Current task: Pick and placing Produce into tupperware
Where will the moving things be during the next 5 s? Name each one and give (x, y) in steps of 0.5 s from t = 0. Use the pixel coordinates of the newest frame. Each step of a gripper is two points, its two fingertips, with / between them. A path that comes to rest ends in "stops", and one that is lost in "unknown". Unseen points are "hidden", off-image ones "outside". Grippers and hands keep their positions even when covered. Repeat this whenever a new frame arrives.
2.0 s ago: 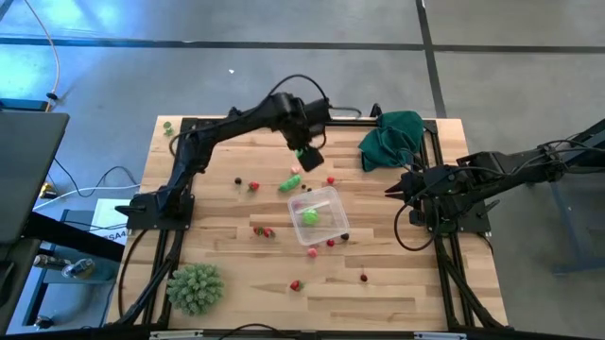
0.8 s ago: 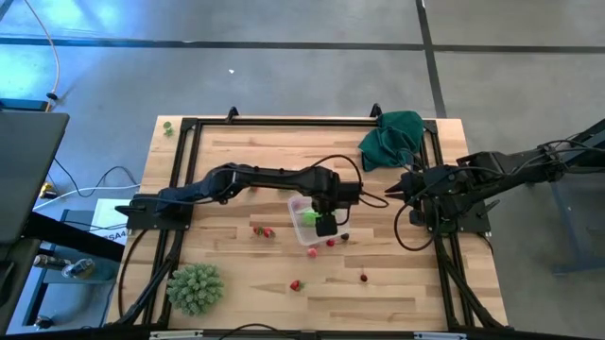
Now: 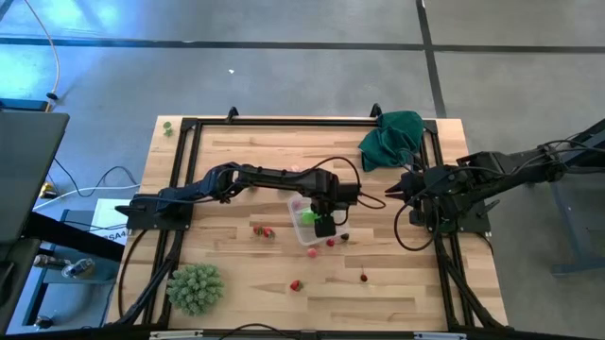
robot's left gripper: (322, 210)/(324, 223) (325, 211)/(326, 224) (325, 207)/(326, 226) (321, 202)/(323, 220) (301, 170)/(306, 187) (284, 158)/(291, 172) (279, 166)/(287, 179) (282, 172)/(290, 185) (287, 177)/(293, 186) (288, 177)/(294, 186) (285, 182)/(292, 191)

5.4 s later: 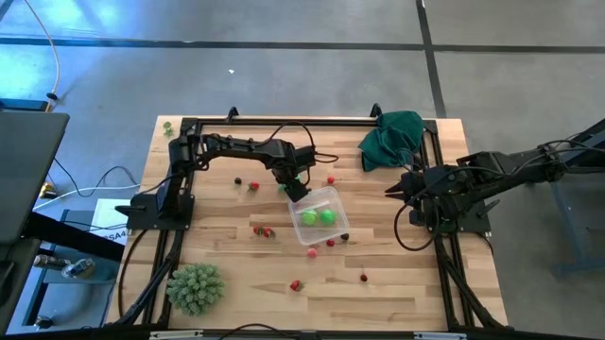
green cucumber: (290, 182) (290, 182) hidden hidden hidden hidden hidden hidden hidden (319, 210) (319, 210)
robot's left gripper: (287, 183)/(292, 190) (288, 184)/(291, 189) (286, 182)/(289, 187) (287, 160)/(291, 165) (307, 184)/(310, 191) (319, 207)/(321, 214) (320, 207)/(322, 214) (320, 207)/(322, 217) (318, 205)/(321, 217) (303, 185)/(302, 195) (289, 167)/(287, 175)

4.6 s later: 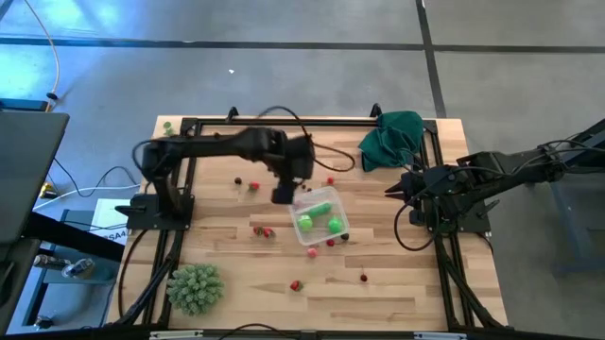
robot's left gripper: (298, 178)/(296, 187) (289, 166)/(287, 174) (276, 168)/(274, 176) (265, 173)/(263, 180) (258, 178)/(257, 185) (249, 177)/(252, 183) (253, 183)/(255, 190) (255, 179)/(259, 192) (253, 182)/(256, 194) stops

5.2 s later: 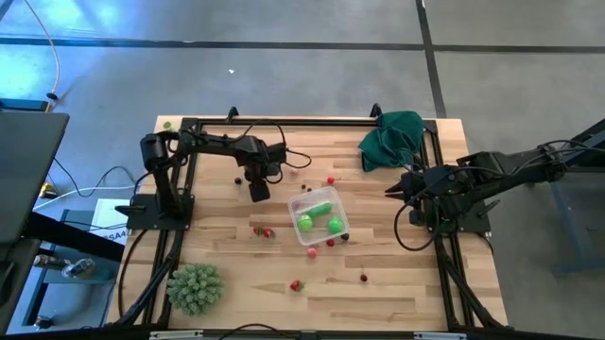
red strawberry: hidden hidden (299, 172) (322, 181) hidden hidden hidden hidden hidden hidden hidden
robot's left gripper: (256, 182)/(258, 189) (265, 175)/(267, 182) (305, 167)/(303, 177) (328, 192)/(323, 201) (323, 209)/(319, 217) (319, 213)/(315, 220) (318, 213)/(313, 220) (317, 212)/(313, 219) (318, 210)/(312, 221) (316, 211)/(310, 224) (311, 193)/(305, 206)

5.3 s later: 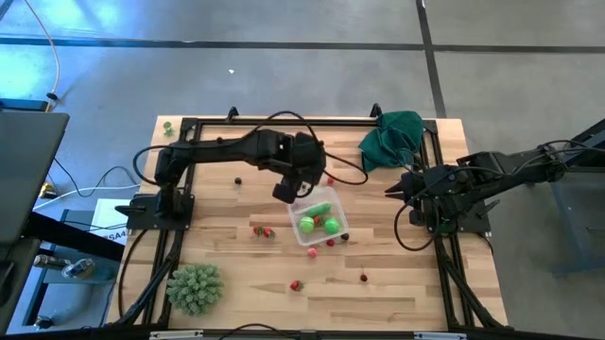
robot's left gripper: (307, 165)/(302, 177) (298, 160)/(294, 169) (293, 159)/(290, 165) (299, 155)/(293, 165) (300, 164)/(291, 173) (300, 166)/(292, 174) (298, 169)/(290, 177) (297, 167)/(289, 175) (290, 163)/(283, 172) stops

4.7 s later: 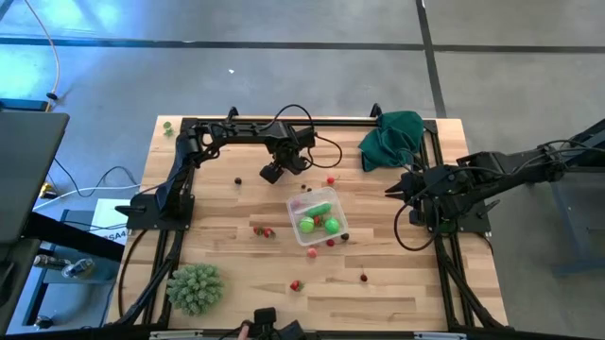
robot's left gripper: (287, 163)/(280, 172) (287, 162)/(279, 171) (285, 164)/(281, 170) (285, 165)/(282, 169) (292, 160)/(290, 165) (318, 175)/(314, 180) (321, 207)/(316, 212) (311, 210)/(307, 214) (311, 210)/(307, 214) (313, 208)/(305, 216) (311, 204)/(303, 212)

